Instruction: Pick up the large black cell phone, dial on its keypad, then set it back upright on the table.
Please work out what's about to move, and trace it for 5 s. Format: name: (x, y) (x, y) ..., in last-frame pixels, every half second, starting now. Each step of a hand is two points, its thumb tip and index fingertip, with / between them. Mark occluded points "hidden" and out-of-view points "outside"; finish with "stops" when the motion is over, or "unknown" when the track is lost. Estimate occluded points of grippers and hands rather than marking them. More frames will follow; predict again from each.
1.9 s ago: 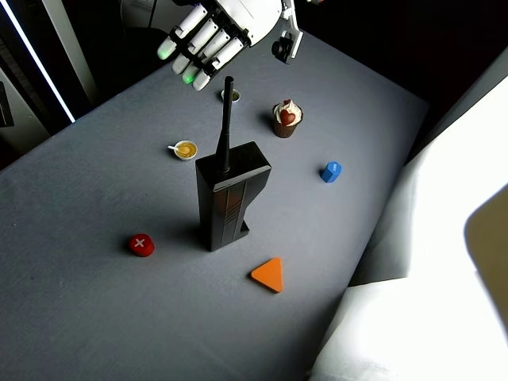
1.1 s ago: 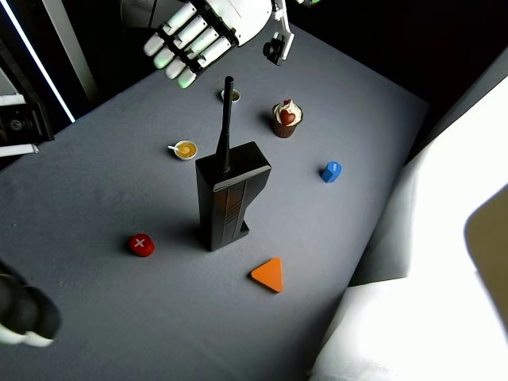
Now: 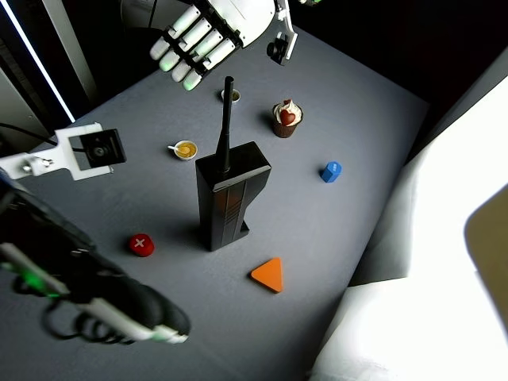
left robot hand: (0, 60)/(165, 321) (98, 64)/(231, 255) (153, 91)/(248, 267) (173, 93)/(258, 272) (187, 104)/(262, 264) (201, 115)/(265, 256) (213, 129)/(268, 256) (218, 132)/(271, 254) (224, 130)/(276, 251) (236, 134)/(285, 247) (239, 139)/(287, 245)
right robot hand: (170, 0)/(153, 56) (157, 0)/(139, 46) (184, 0)/(174, 61) (196, 2)/(189, 56) (204, 11)/(207, 65) (211, 20)/(225, 73) (212, 21)/(222, 76) (207, 17)/(212, 74) (216, 17)/(223, 74) (226, 14)/(236, 71) (224, 14)/(233, 70)

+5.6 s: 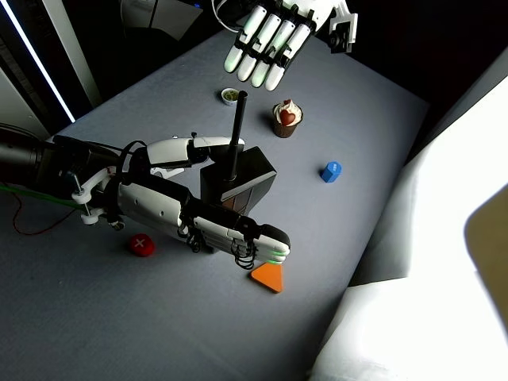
large black cell phone: (233, 194) (233, 192) (227, 188) (217, 175) (197, 149) (167, 122) (159, 111) (150, 99) (149, 93) (156, 88) (158, 75)
left robot hand: (243, 144)/(288, 244) (244, 145)/(288, 195) (240, 136)/(273, 158) (231, 118)/(259, 133) (210, 81)/(241, 86) (172, 37)/(204, 31) (159, 23)/(190, 19) (147, 9)/(176, 7) (144, 0)/(173, 0) (151, 0)/(181, 0) (151, 0)/(181, 0)
right robot hand: (221, 14)/(229, 70) (221, 14)/(228, 70) (219, 14)/(227, 69) (221, 13)/(226, 72) (245, 18)/(232, 91) (264, 36)/(247, 88) (256, 39)/(234, 81) (247, 42)/(221, 74) (244, 47)/(213, 76) (249, 57)/(217, 98) (258, 71)/(224, 129)

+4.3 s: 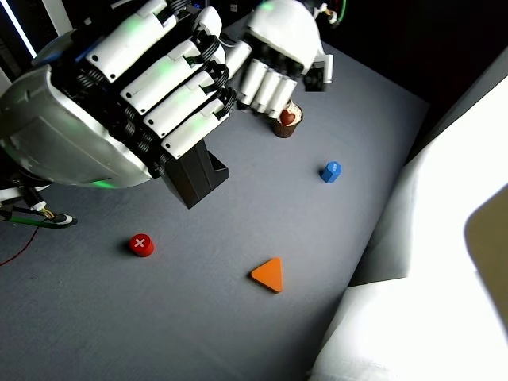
large black cell phone: (155, 93) (157, 80) (155, 77) (152, 75) (154, 77) (151, 77) (148, 77) (143, 76) (147, 77) (148, 94) (155, 116)
left robot hand: (151, 0)/(181, 0) (151, 0)/(181, 0) (148, 0)/(179, 0) (146, 0)/(176, 0) (147, 0)/(177, 0) (144, 0)/(174, 0) (140, 0)/(170, 0) (133, 0)/(163, 0) (138, 0)/(169, 0) (137, 8)/(163, 0) (152, 30)/(170, 21)
right robot hand: (246, 52)/(214, 86) (255, 66)/(221, 117) (252, 70)/(211, 126) (260, 68)/(225, 120) (284, 67)/(258, 121) (263, 66)/(231, 115) (242, 64)/(204, 109) (231, 62)/(191, 106) (262, 45)/(235, 86) (258, 24)/(237, 67) (219, 20)/(223, 84)

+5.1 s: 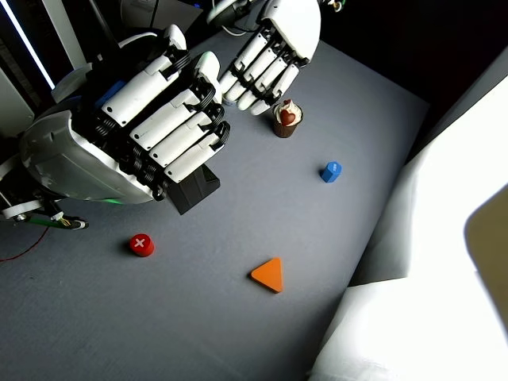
large black cell phone: (157, 120) (158, 133) (156, 148) (158, 154) (158, 156) (156, 156) (155, 159) (152, 164) (151, 161) stops
left robot hand: (156, 36)/(172, 26) (160, 60)/(176, 53) (157, 76)/(172, 68) (162, 85)/(177, 80) (162, 91)/(177, 88) (159, 92)/(174, 90) (158, 97)/(173, 96) (157, 104)/(171, 104) (154, 101)/(168, 99) (151, 99)/(165, 98) (149, 100)/(164, 98)
right robot hand: (210, 21)/(220, 90) (242, 0)/(241, 80) (238, 4)/(264, 108) (239, 4)/(261, 109) (247, 18)/(269, 115) (255, 33)/(273, 122) (257, 36)/(273, 121) (247, 34)/(264, 120) (250, 32)/(268, 119) stops

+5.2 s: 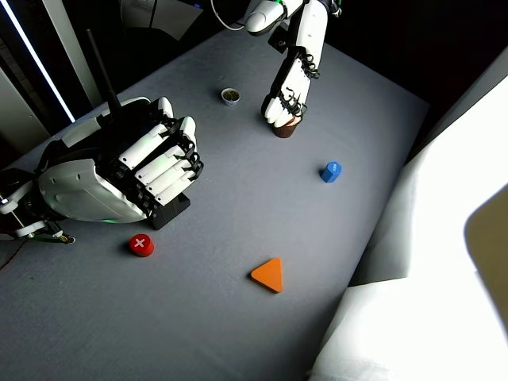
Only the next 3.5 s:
left robot hand: (148, 100)/(163, 98) (148, 100)/(162, 100) (148, 100)/(162, 102) (149, 101)/(185, 105) (123, 88)/(198, 118) (79, 64)/(204, 136) (48, 50)/(206, 150) (38, 49)/(201, 156)

